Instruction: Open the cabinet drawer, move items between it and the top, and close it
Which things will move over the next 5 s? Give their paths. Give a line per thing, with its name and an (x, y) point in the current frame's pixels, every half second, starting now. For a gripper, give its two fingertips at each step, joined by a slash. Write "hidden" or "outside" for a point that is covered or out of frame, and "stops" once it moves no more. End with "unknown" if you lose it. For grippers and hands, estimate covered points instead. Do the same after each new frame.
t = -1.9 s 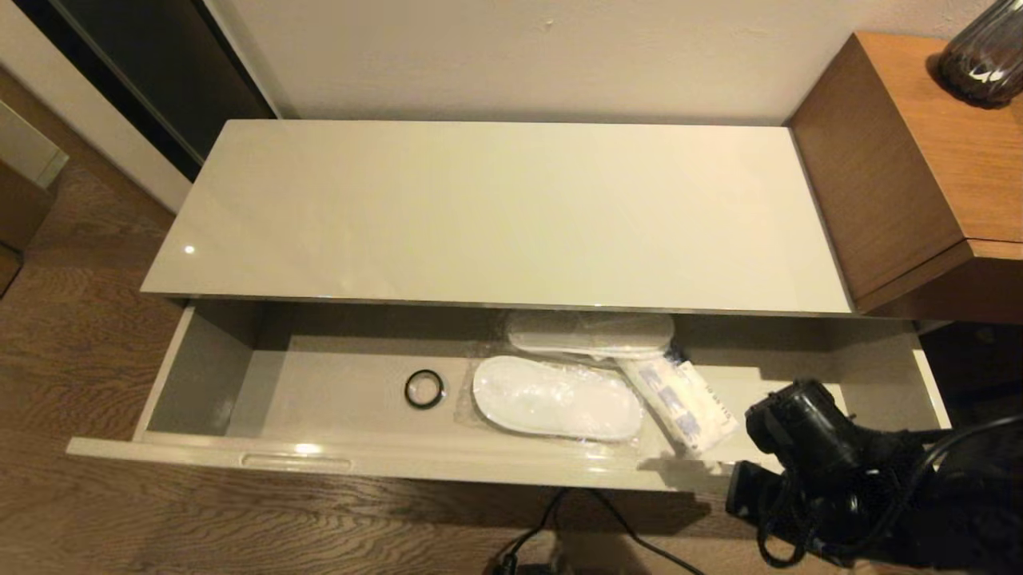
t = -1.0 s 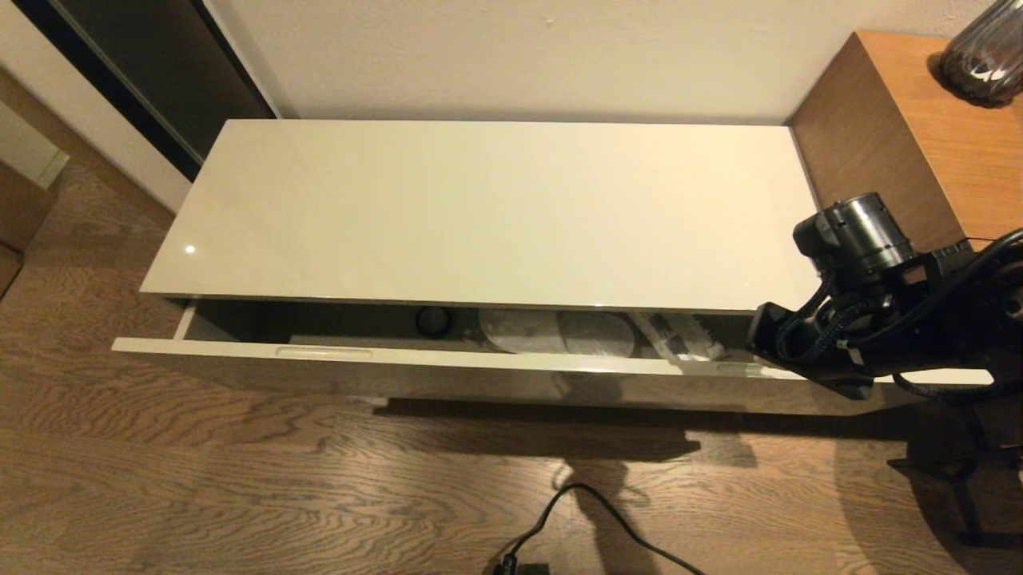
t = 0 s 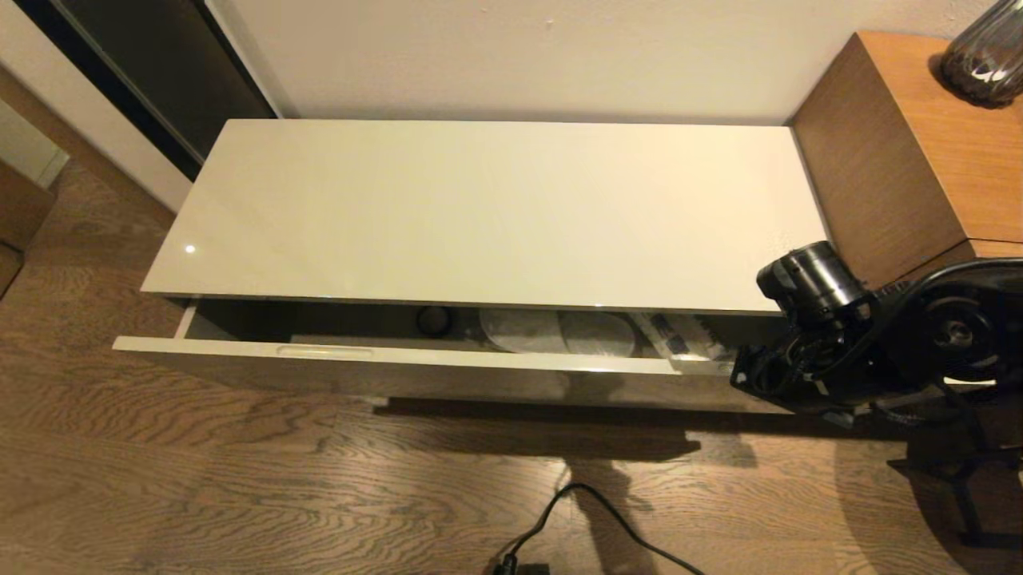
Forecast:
robot's right gripper: (758, 393)/(760, 394) (735, 357)/(737, 358) (744, 344)/(746, 345) (870, 380)/(873, 381) outside outside outside outside stops

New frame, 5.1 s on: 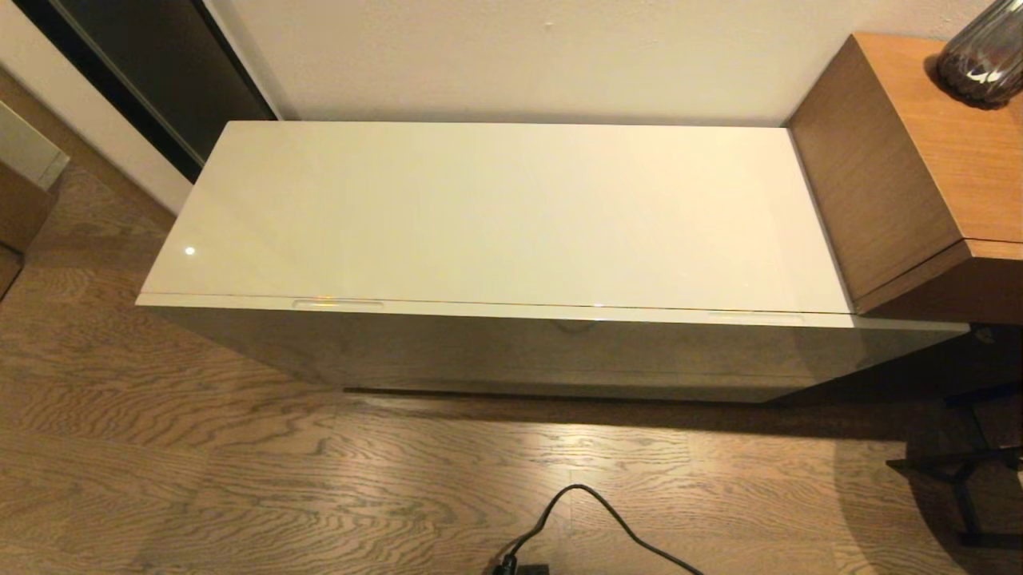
robot's left gripper: outside outside outside (67, 254)/(71, 253) (218, 222)/(221, 221) (318, 252)/(320, 251) (336, 266)/(338, 265) (337, 269)/(340, 268) (340, 271)/(343, 270) (345, 275)/(347, 274) (344, 323)/(347, 321)

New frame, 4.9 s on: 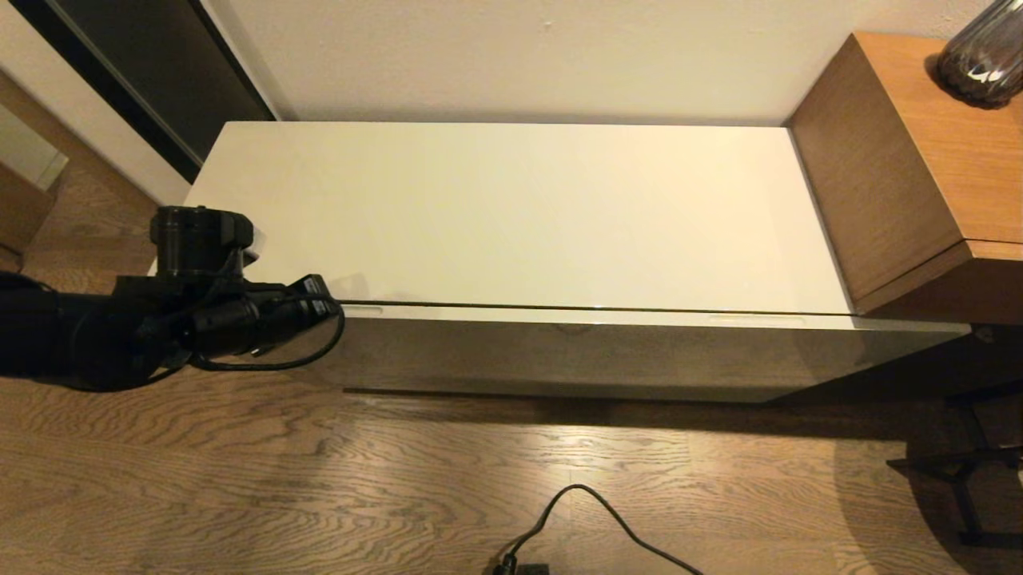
glossy cream cabinet drawer: (543, 342) (543, 339) (543, 337) (543, 337) (543, 338) (543, 342) (543, 347) (542, 371) (538, 418) (537, 436) (537, 436)
robot's left gripper: (345, 297)/(347, 296) (344, 371)/(347, 370) (320, 301)/(322, 299) (326, 270)/(329, 268) (333, 260)/(335, 259) (338, 273)/(340, 272) (339, 308)/(341, 306) (346, 378)/(349, 376) (277, 417)/(279, 415) (187, 460)/(189, 457) (146, 501)/(148, 498)

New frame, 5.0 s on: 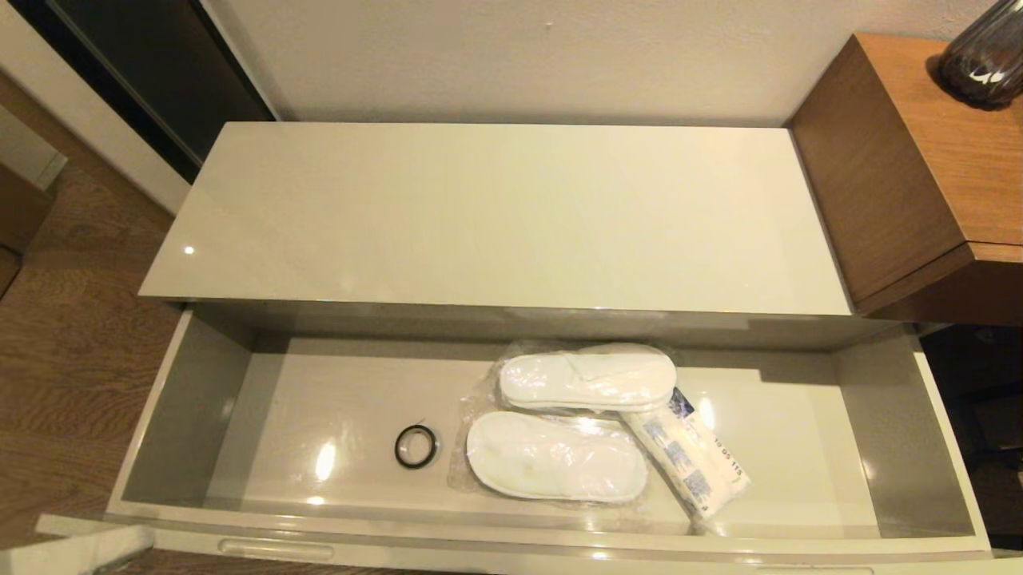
robot's left gripper: (146, 501)/(148, 498) (155, 519)/(157, 516) (155, 466)/(157, 464) (205, 403)/(209, 403) (226, 407)/(228, 409) (225, 340)/(227, 343) (352, 298)/(353, 301) (436, 334)/(437, 336) (521, 366)/(523, 368) (515, 368)/(517, 369) (529, 345)/(532, 347)

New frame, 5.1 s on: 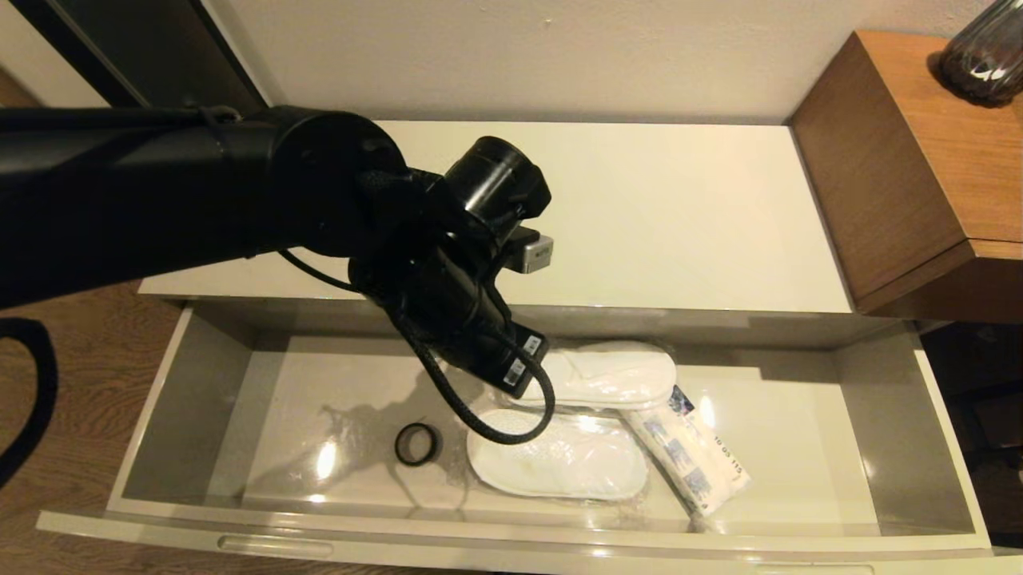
robot's left gripper: (534, 347)/(537, 349) (547, 375)/(580, 404) (575, 378)/(626, 439) (566, 351)/(622, 416) (571, 344)/(622, 411) (580, 339)/(618, 411) (573, 330)/(612, 401) (578, 351)/(613, 424) (567, 369)/(599, 438) (573, 369)/(610, 434) (592, 375)/(632, 438)

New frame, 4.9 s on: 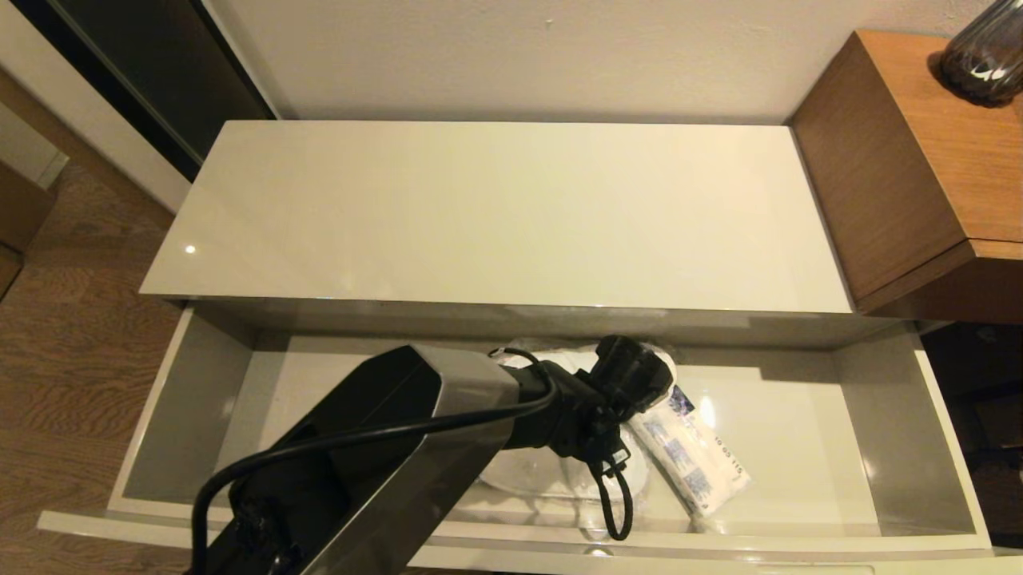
robot's left gripper: (591, 373)/(632, 436) (585, 375)/(626, 436) (562, 367)/(604, 423) (558, 342)/(601, 392) (562, 343)/(600, 397) (560, 339)/(592, 395) (564, 338)/(594, 395) (599, 341)/(625, 404) (588, 331)/(616, 390) (593, 344)/(619, 406) (594, 346)/(620, 409)

